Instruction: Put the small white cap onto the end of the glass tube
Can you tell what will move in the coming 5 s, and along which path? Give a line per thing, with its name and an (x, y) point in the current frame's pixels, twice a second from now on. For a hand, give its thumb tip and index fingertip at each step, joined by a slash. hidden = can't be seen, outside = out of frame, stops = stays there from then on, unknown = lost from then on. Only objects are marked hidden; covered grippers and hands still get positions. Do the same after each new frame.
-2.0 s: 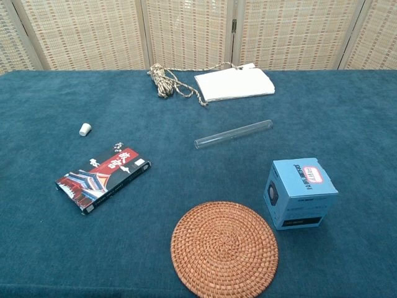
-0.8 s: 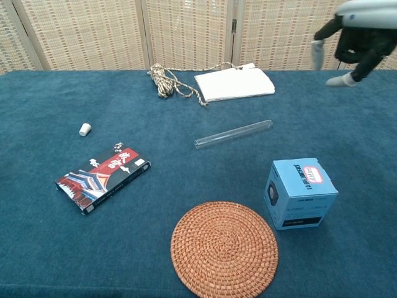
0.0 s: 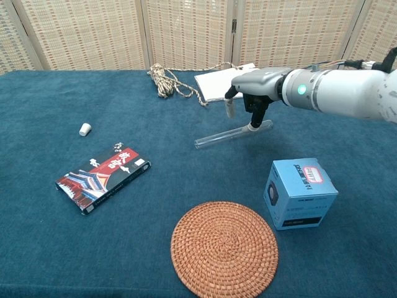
clear glass tube: (234, 134) (234, 134) (234, 134) (234, 134) (237, 127) (255, 99) (330, 64) (353, 70) (355, 79) (357, 82) (360, 81)
left robot hand: outside outside outside outside outside outside (33, 91)/(19, 90) (57, 122)/(46, 123) (60, 132)/(51, 132) (59, 136)/(50, 135) (56, 138)/(47, 138)
right robot hand: (243, 130)/(231, 117) (234, 140)/(225, 129) (234, 140)/(226, 130) (232, 139)/(227, 132) (234, 132)/(231, 125) (254, 103)/(250, 95) (328, 69)/(322, 60) (352, 77)/(345, 68) (354, 86)/(348, 76) (356, 88)/(350, 78) (359, 87)/(352, 77)

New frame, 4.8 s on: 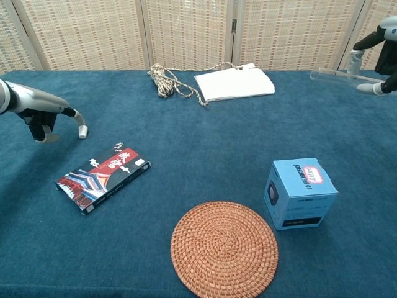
clear glass tube: (359, 82) (361, 80) (364, 77) (367, 76) (366, 80) (366, 83) (367, 83) (368, 84) (369, 83) (340, 87) (279, 83)
small white cap: (83, 132) (83, 135) (81, 135) (81, 135) (81, 135) (81, 135) (81, 135) (81, 135) (82, 131) (89, 96) (104, 56)
left robot hand: (58, 137)/(48, 137) (55, 140)/(44, 139) (57, 122)/(44, 121) (63, 117)/(63, 111) (71, 127)/(83, 116) (75, 137)/(85, 126) (76, 137)/(84, 127) (78, 135)/(84, 128) (79, 130)/(84, 124) (84, 96)/(88, 89) (98, 55)/(101, 46)
right robot hand: (358, 88)/(352, 78) (360, 86)/(354, 76) (363, 83)/(357, 73) (365, 83)/(359, 73) (365, 86)/(359, 76) (365, 89)/(359, 79) (366, 89)/(360, 79) (368, 90)/(362, 80) (369, 89)/(363, 79) (340, 92)/(334, 83) (278, 89)/(275, 79)

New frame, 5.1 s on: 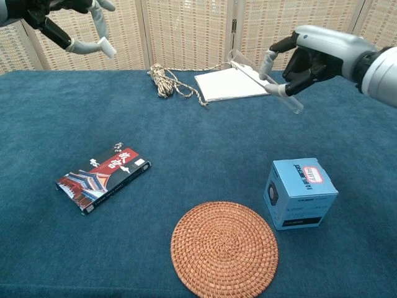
clear glass tube: (265, 81) (218, 70) (205, 63) (197, 63) (195, 63) (195, 66) (193, 69) (195, 72) (223, 70) (227, 104) (226, 125)
small white cap: (107, 48) (134, 11) (151, 7) (159, 11) (164, 12) (161, 18) (164, 24) (165, 33) (175, 60) (181, 96) (182, 120)
left robot hand: (100, 47)/(104, 38) (126, 9)/(129, 0) (142, 6)/(145, 0) (152, 11)/(153, 0) (156, 12)/(159, 0) (154, 19)/(157, 6) (158, 25)/(161, 12) (157, 35)/(160, 20) (125, 63)/(140, 9) (95, 82)/(110, 31) (82, 97)/(97, 48)
right robot hand: (265, 88)/(262, 78) (218, 76)/(217, 67) (204, 70)/(205, 61) (197, 71)/(198, 62) (194, 71)/(195, 61) (193, 72)/(195, 64) (190, 72)/(191, 64) (187, 72)/(188, 65) (212, 76)/(212, 67) (215, 108)/(217, 100) (214, 129)/(216, 123)

